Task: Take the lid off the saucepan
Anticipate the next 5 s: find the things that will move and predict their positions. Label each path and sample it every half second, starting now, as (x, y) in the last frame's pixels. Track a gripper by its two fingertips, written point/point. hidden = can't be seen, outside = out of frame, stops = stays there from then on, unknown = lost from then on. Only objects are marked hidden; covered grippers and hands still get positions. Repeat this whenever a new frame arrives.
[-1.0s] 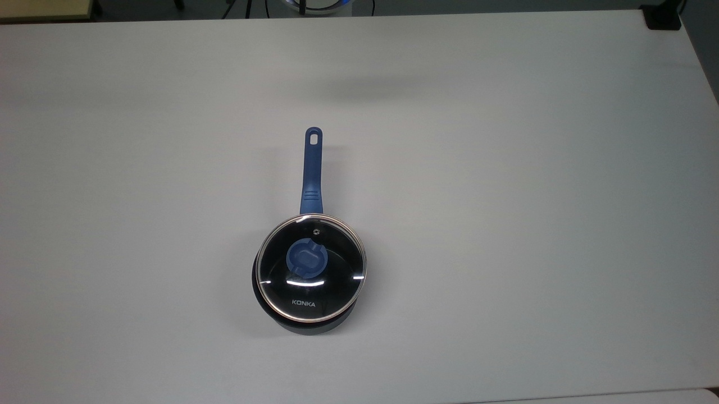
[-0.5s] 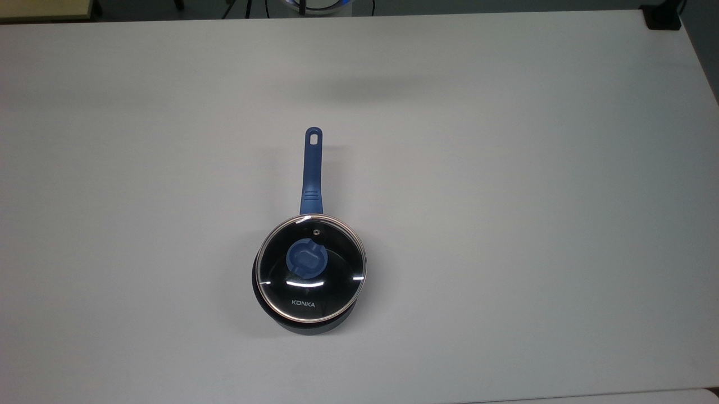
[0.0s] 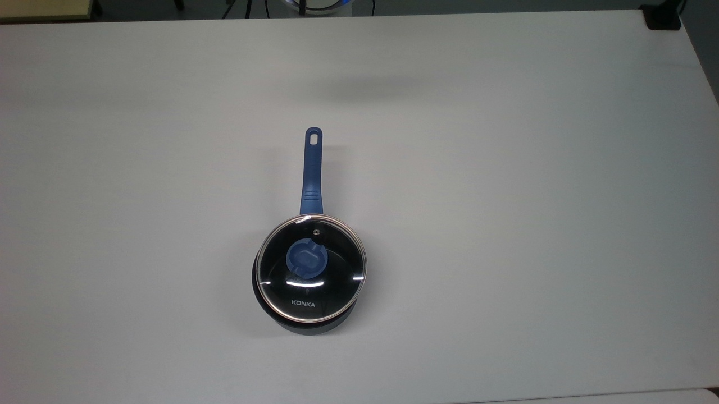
glass lid with blue knob: (310, 267) (310, 267) (310, 267) (310, 267) (310, 269) (310, 269) (315, 274) (315, 275) (291, 245) (235, 178) (188, 105)
black two-finger gripper: outside (234, 62)/(303, 80) (252, 149)/(312, 175) (284, 235)/(331, 261) (288, 249)/(336, 281) (287, 249)/(337, 282) (289, 253)/(333, 276) (288, 254)/(329, 273) (263, 223)/(304, 246) (209, 159)/(249, 185) (161, 87)/(201, 112)

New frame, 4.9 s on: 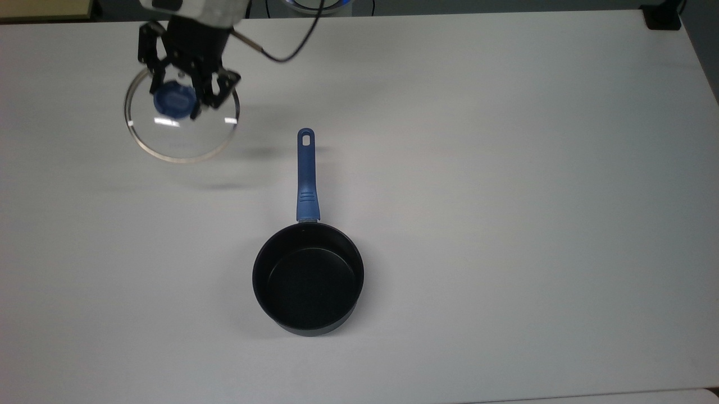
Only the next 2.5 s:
glass lid with blue knob: (181, 111) (222, 78) (268, 98) (277, 112) stops
black two-finger gripper: (153, 92)/(193, 118) (199, 65)/(237, 84) (252, 90)/(286, 100) (253, 92)/(296, 104) (239, 56)/(293, 72) outside

